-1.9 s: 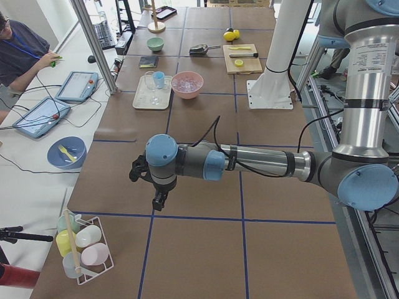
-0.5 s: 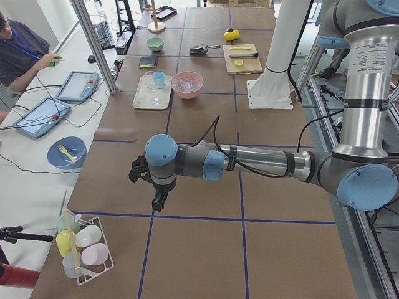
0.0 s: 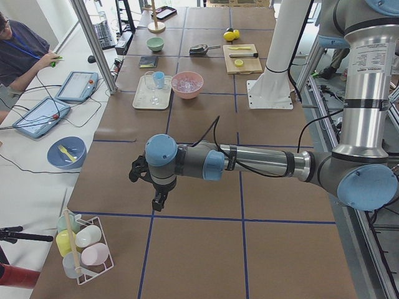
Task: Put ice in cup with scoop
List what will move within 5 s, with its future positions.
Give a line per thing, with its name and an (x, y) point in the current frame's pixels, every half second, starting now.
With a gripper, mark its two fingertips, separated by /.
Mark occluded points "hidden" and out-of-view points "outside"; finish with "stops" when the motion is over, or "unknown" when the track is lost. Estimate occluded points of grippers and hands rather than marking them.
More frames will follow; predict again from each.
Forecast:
robot's left gripper: (161, 206)/(171, 185) (159, 203)/(169, 182) (144, 186)/(156, 167) (129, 175)/(146, 160) (136, 152)/(153, 142) (162, 123)/(178, 119) (173, 112)/(188, 112) (171, 106)/(186, 106) (176, 104)/(190, 103) (182, 102)/(196, 102) (181, 101)/(195, 101)
robot's right gripper: (206, 8)/(206, 2) (206, 8)/(205, 3) (203, 7)/(202, 2) (198, 9)/(196, 3) (194, 10)/(192, 5) (194, 11)/(192, 6) (194, 12)/(192, 7) (194, 12)/(192, 7) (194, 14)/(192, 9) (196, 20)/(195, 14) (201, 29)/(201, 23)

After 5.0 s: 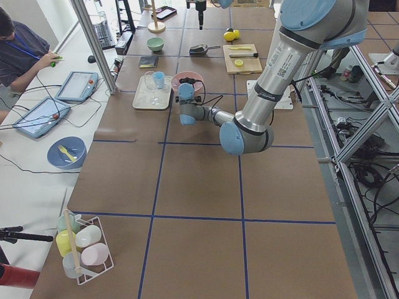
metal scoop: (201, 50) (201, 50) (201, 50) (201, 49) (201, 48) (198, 49) (195, 50) (192, 51) (194, 55) (196, 58) (196, 63)
robot's right gripper: (202, 30)/(201, 24) (209, 42)/(210, 36) (214, 49)/(214, 44) (216, 53)/(216, 49) (216, 51)/(215, 49) (213, 49)/(213, 47) (209, 48)/(207, 47) (208, 48)/(206, 47) (211, 49)/(209, 47) stops

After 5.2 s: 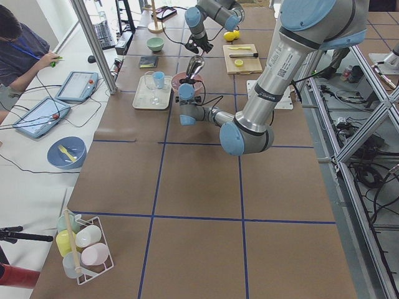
metal scoop: (196, 65) (195, 68) (195, 71) (195, 74) (192, 76) (190, 79) (188, 80) (187, 75) (185, 70) (183, 66) (178, 62)
robot's right gripper: (208, 52)/(206, 51) (208, 52)/(205, 51) (208, 54)/(205, 53) (206, 59)/(204, 58) (205, 64)/(202, 63) (203, 69)/(201, 68) (202, 72)/(199, 71) (203, 69)/(201, 68) (202, 67)/(199, 66) (196, 58)/(194, 57) (189, 52)/(187, 50)

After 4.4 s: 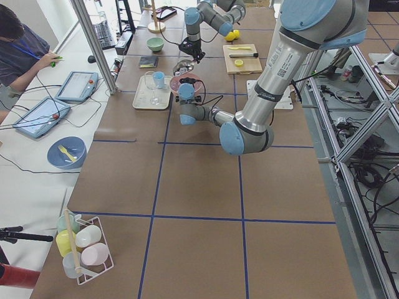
metal scoop: (185, 67) (180, 63) (175, 59) (170, 55) (171, 55) (171, 54) (171, 54) (169, 50) (165, 43) (174, 32) (187, 28)
robot's right gripper: (198, 61)/(196, 60) (193, 53)/(190, 51) (185, 50)/(183, 48) (186, 44)/(184, 43) (187, 42)/(185, 40) (187, 41)/(185, 40) (187, 41)/(185, 40) (186, 39)/(184, 38) (184, 33)/(183, 31) (196, 27)/(196, 25) (206, 31)/(206, 29)

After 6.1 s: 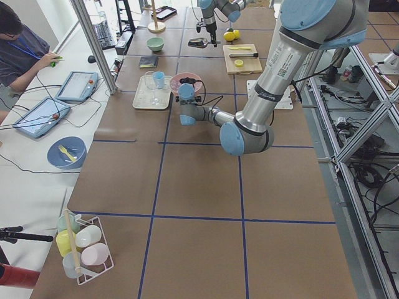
metal scoop: (201, 43) (202, 46) (203, 48) (203, 49) stops
robot's left gripper: (181, 101)/(195, 101) (181, 101)/(195, 101) (181, 101)/(195, 101) (181, 100)/(195, 101) (181, 101)/(195, 101) (181, 101)/(195, 101) (180, 101)/(195, 101) (173, 105)/(188, 105) (161, 117)/(176, 116) (141, 134)/(158, 128) (125, 159)/(141, 146)
robot's right gripper: (217, 48)/(217, 47) (218, 52)/(218, 50) (219, 53)/(219, 51) (219, 54)/(219, 50) (218, 54)/(218, 49) (208, 45)/(209, 38) (199, 32)/(198, 26) (196, 16)/(193, 10) (203, 6)/(201, 1) stops

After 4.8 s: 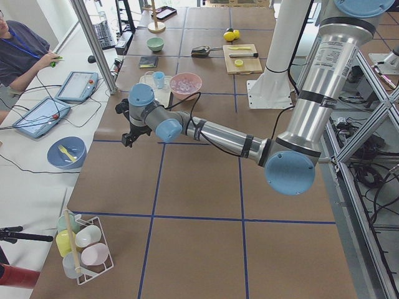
robot's left gripper: (131, 145)/(148, 135) (127, 178)/(141, 161) (149, 211)/(156, 189) (162, 221)/(166, 199) (163, 214)/(169, 192) stops

